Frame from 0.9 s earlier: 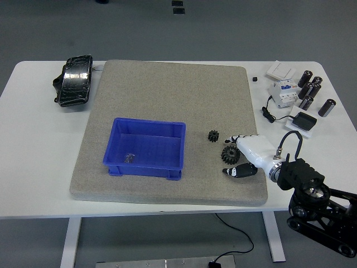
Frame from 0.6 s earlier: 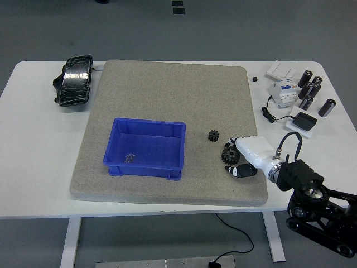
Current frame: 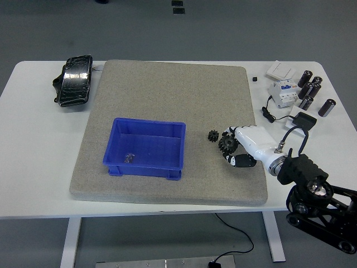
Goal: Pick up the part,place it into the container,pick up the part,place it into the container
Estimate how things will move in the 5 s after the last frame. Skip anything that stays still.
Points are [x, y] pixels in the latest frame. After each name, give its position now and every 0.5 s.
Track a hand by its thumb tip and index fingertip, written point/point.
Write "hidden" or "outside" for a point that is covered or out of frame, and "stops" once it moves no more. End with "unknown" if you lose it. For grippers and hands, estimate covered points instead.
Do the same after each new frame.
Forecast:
large black gear: [228, 144] [182, 118] [168, 139] [173, 145] [176, 149] stops
small black gear: [213, 136] hidden hidden hidden [213, 136] [213, 136] [213, 136] [213, 137] [213, 136] [213, 132] [195, 116]
white and black robot hand: [224, 154]/[224, 135] [180, 131]/[175, 108] [173, 149]/[163, 127] [182, 122]/[179, 100] [196, 117]/[196, 96] [208, 139]/[208, 119] [211, 145]/[210, 127] [211, 145]/[210, 130] [214, 141]/[210, 129] [215, 136]/[210, 125] [198, 121]/[192, 108]

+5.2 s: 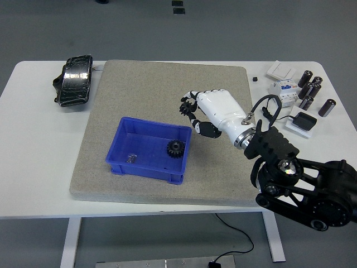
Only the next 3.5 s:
small black gear: [186, 108] [161, 128] [163, 139] [171, 160] stops
white and black robot hand: [189, 114]/[182, 100] [166, 131]/[156, 118] [166, 136]/[157, 116] [165, 141]/[164, 101] [192, 98]/[201, 63] [247, 72]/[258, 52] [289, 84]/[290, 65] [306, 90]/[303, 71]

